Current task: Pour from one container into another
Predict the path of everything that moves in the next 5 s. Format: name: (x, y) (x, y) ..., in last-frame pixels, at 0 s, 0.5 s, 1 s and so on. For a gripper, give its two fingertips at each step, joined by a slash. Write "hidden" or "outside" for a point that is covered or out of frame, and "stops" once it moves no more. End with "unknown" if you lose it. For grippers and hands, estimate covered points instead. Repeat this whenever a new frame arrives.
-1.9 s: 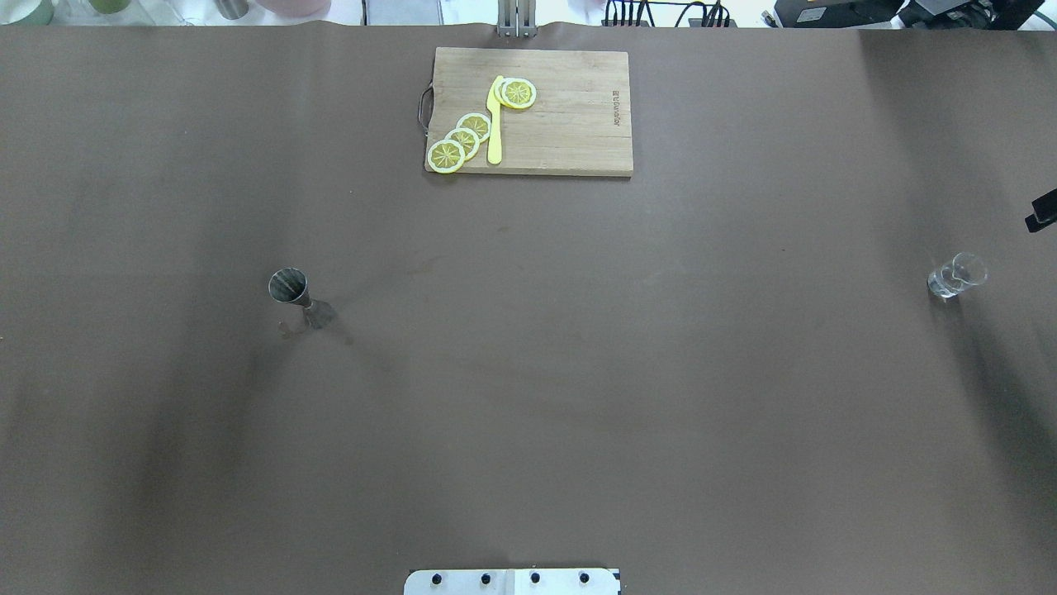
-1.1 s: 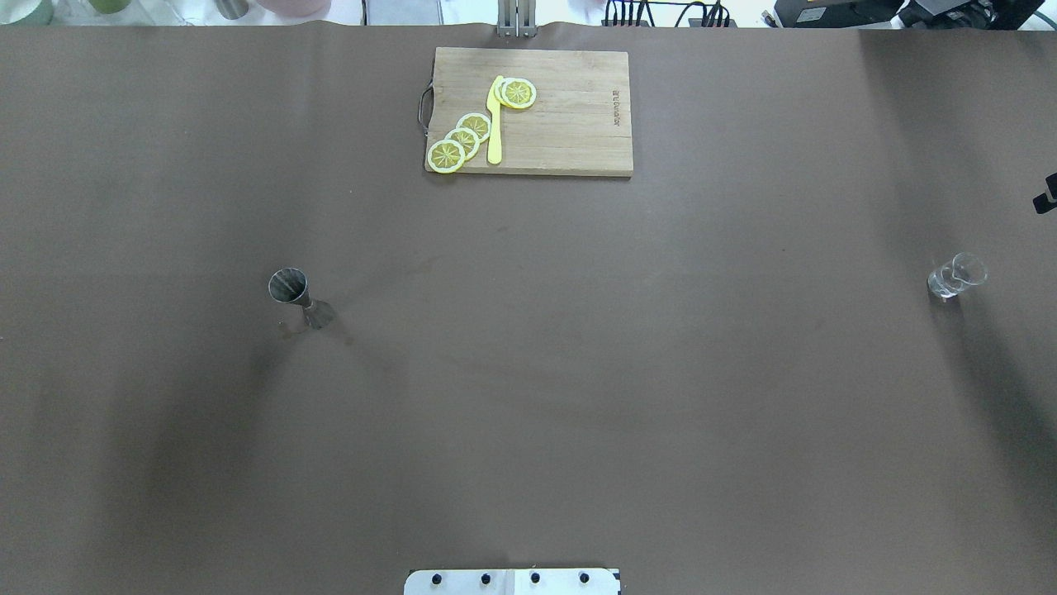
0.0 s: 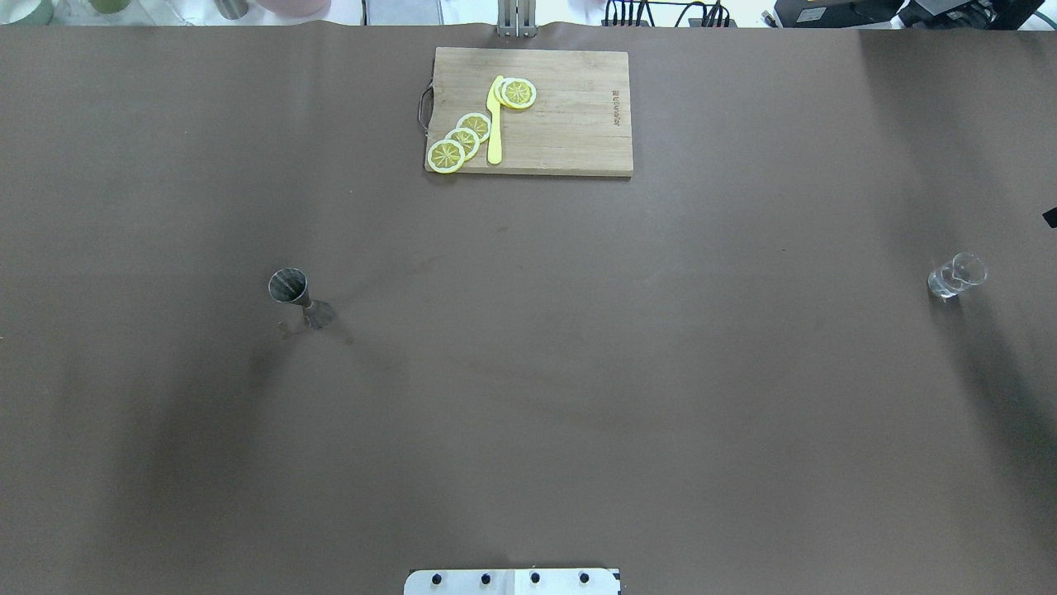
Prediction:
robot's left gripper: outside outside outside outside outside/(51, 138) (72, 164)/(144, 166) (139, 198)/(212, 200) (185, 247)/(258, 249) (215, 296)/(286, 297) (245, 316)/(312, 316) (269, 320)/(334, 320)
robot's right gripper: (1050, 222)/outside (1045, 224)/outside (1029, 228)/outside outside outside outside outside outside outside outside/(1055, 226) (1050, 289)/(1047, 245)

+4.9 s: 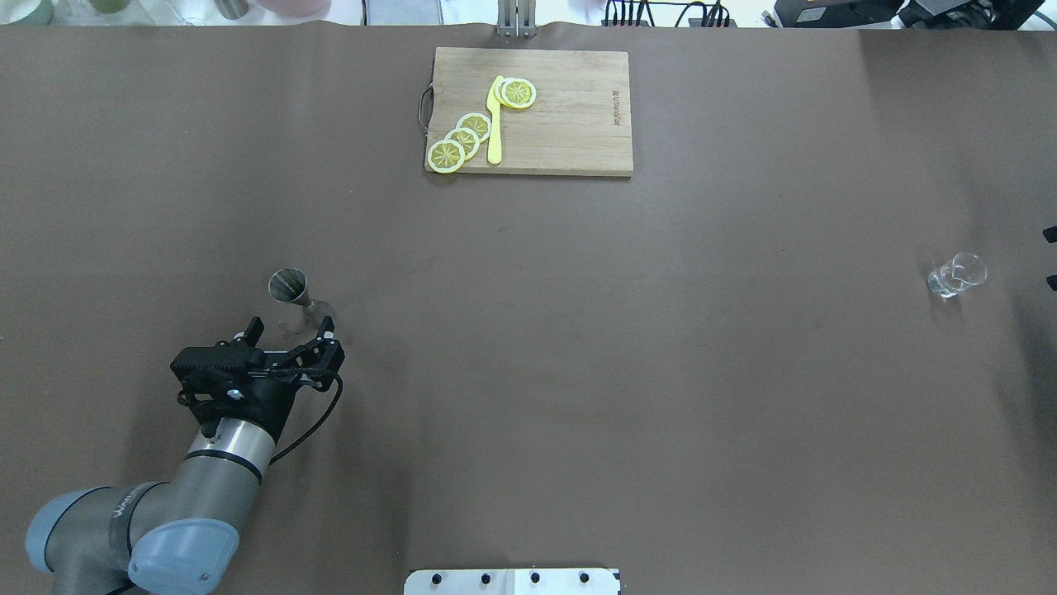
robot's left gripper: (264, 319)/(329, 319) (276, 325)/(337, 325) (283, 326)/(343, 327) (278, 316)/(340, 316) (282, 309)/(343, 308) (280, 307)/(342, 306) (276, 302)/(337, 301) (272, 296)/(333, 294) (271, 290)/(332, 289) (284, 289)/(344, 287) (287, 287)/(347, 285)
robot's right gripper: (1051, 284)/(1047, 240) (1044, 296)/(1048, 251) (1027, 285)/(1042, 241) (1000, 275)/(1021, 232) (988, 286)/(1007, 241) (987, 297)/(1006, 251) (983, 297)/(1004, 252) (971, 291)/(994, 247) (959, 294)/(981, 250) (950, 299)/(972, 258) (952, 303)/(975, 262)

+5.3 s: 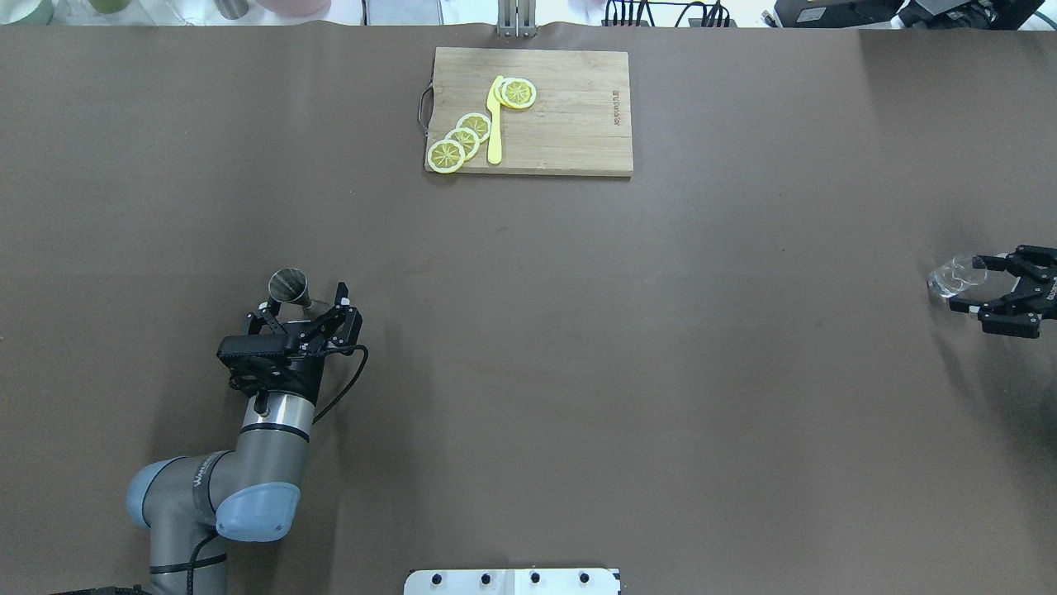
steel jigger: (299, 297) (299, 297) (298, 296) (301, 292) (313, 281) (333, 258) (367, 192) (417, 152) (470, 146) (507, 140) (522, 138)
small clear glass cup: (956, 276) (956, 276) (956, 277) (952, 277) (934, 261) (894, 222) (812, 186) (747, 165) (708, 153) (692, 149) (695, 146)
robot's left gripper: (283, 287)/(343, 284) (282, 286)/(339, 284) (304, 279)/(321, 278) (308, 278)/(321, 277) (321, 269)/(335, 269) (343, 241)/(358, 241) (368, 179)/(383, 179) (418, 151)/(433, 151) (463, 148)/(478, 149) (491, 141)/(505, 144) (507, 139)/(521, 144)
robot's right gripper: (953, 303)/(975, 264) (944, 297)/(965, 262) (937, 290)/(954, 261) (937, 286)/(949, 266) (924, 276)/(936, 256) (874, 230)/(888, 213) (793, 182)/(811, 167) (728, 171)/(750, 157) (686, 160)/(710, 145) (671, 158)/(697, 144) (664, 162)/(690, 146)

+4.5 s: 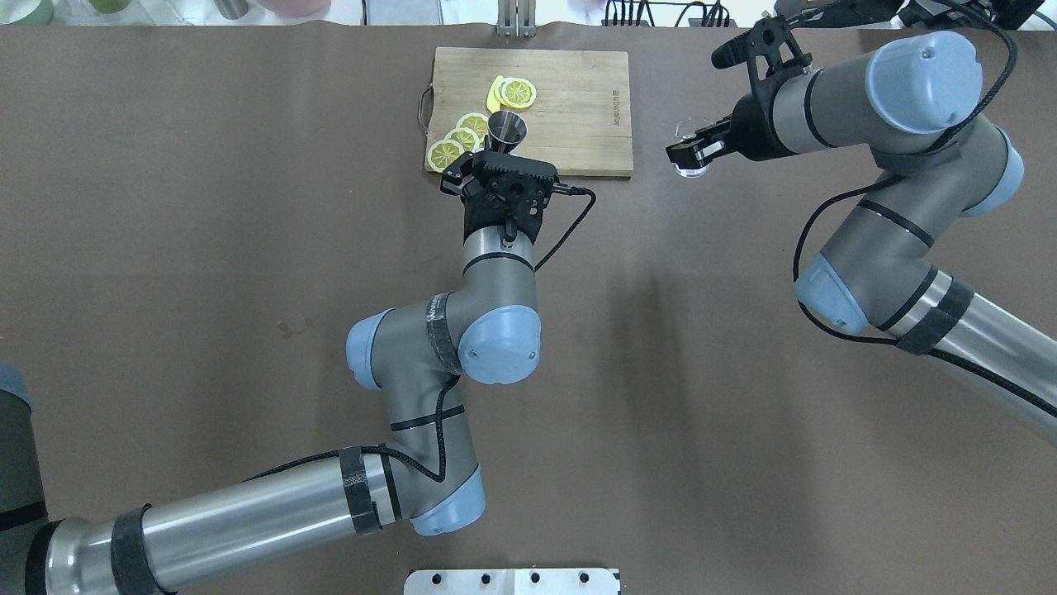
steel jigger: (505, 140) (520, 138) (536, 136) (551, 134) stops
small clear glass cup: (692, 149) (695, 147) (697, 144) (700, 142) (691, 129) (682, 114) (666, 90) (643, 77) (630, 85) (626, 104) (629, 119)
robot's left gripper: (489, 141)/(504, 144) (506, 139)/(520, 143) (515, 138)/(529, 143) (524, 136)/(537, 142) stops
robot's right gripper: (672, 158)/(697, 144) (664, 162)/(690, 146) (667, 163)/(693, 146) (677, 154)/(703, 137) (665, 138)/(692, 120) (659, 132)/(685, 110) (648, 106)/(674, 83) (620, 93)/(647, 71) (606, 99)/(633, 76) (604, 124)/(630, 100) (611, 142)/(635, 116)

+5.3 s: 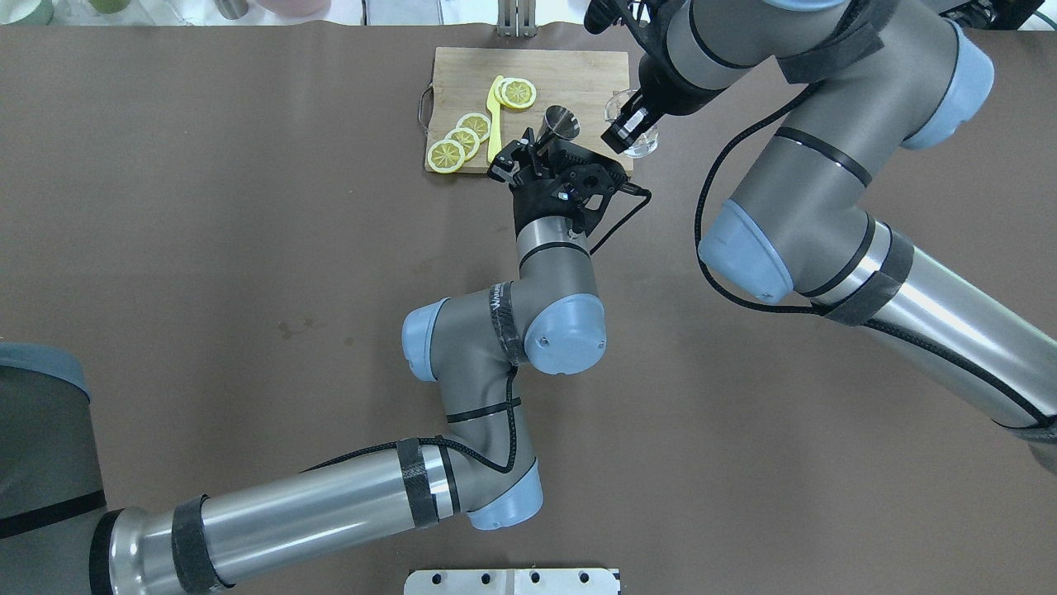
small clear glass cup: (633, 124) (633, 123) (636, 122) (642, 113) (639, 97) (630, 87) (627, 86) hidden hidden hidden hidden
robot's right gripper: (613, 145)/(637, 119) (613, 146)/(636, 119) (618, 144)/(640, 116) (630, 137)/(651, 109) (618, 118)/(639, 90) (612, 108)/(633, 80) stops

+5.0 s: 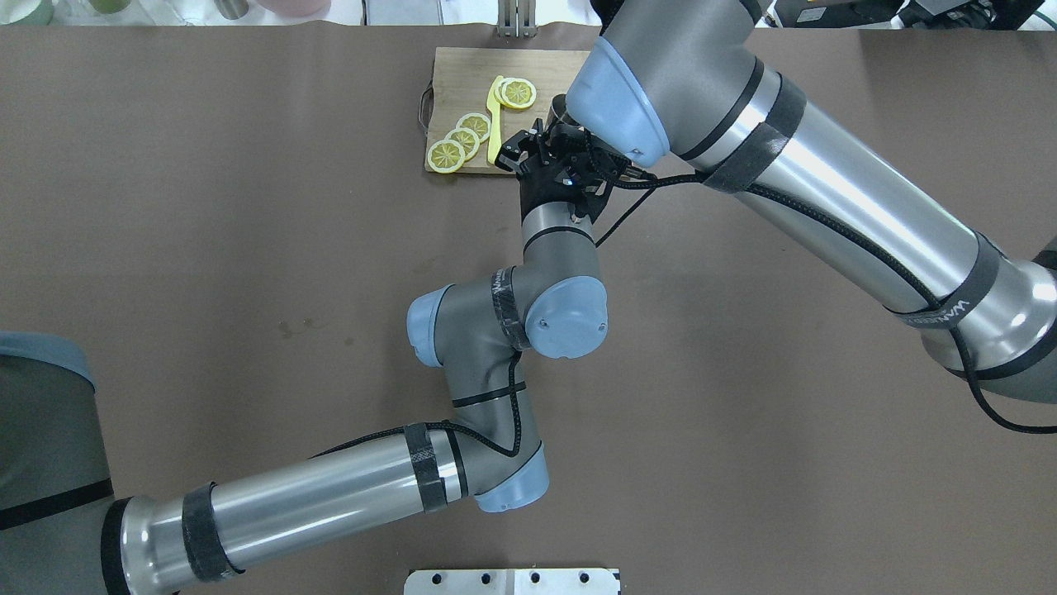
steel jigger: (561, 121) (563, 121) hidden hidden hidden hidden hidden hidden hidden hidden (589, 108)
robot's left gripper: (539, 124)/(553, 129) (541, 124)/(555, 129) (548, 121)/(561, 126) (556, 116)/(570, 121) (558, 115)/(572, 120) (557, 116)/(571, 121) (557, 116)/(571, 121) (557, 116)/(571, 121) (558, 116)/(571, 121) (557, 115)/(571, 120) (566, 113)/(581, 118)
robot's right gripper: (614, 112)/(631, 81) (613, 112)/(629, 80) (621, 115)/(636, 84) (627, 115)/(642, 83) (634, 117)/(648, 84) (636, 116)/(649, 83) (627, 118)/(640, 85) (621, 117)/(634, 85) (617, 113)/(630, 80) (642, 89)/(656, 56) (698, 94)/(713, 60)

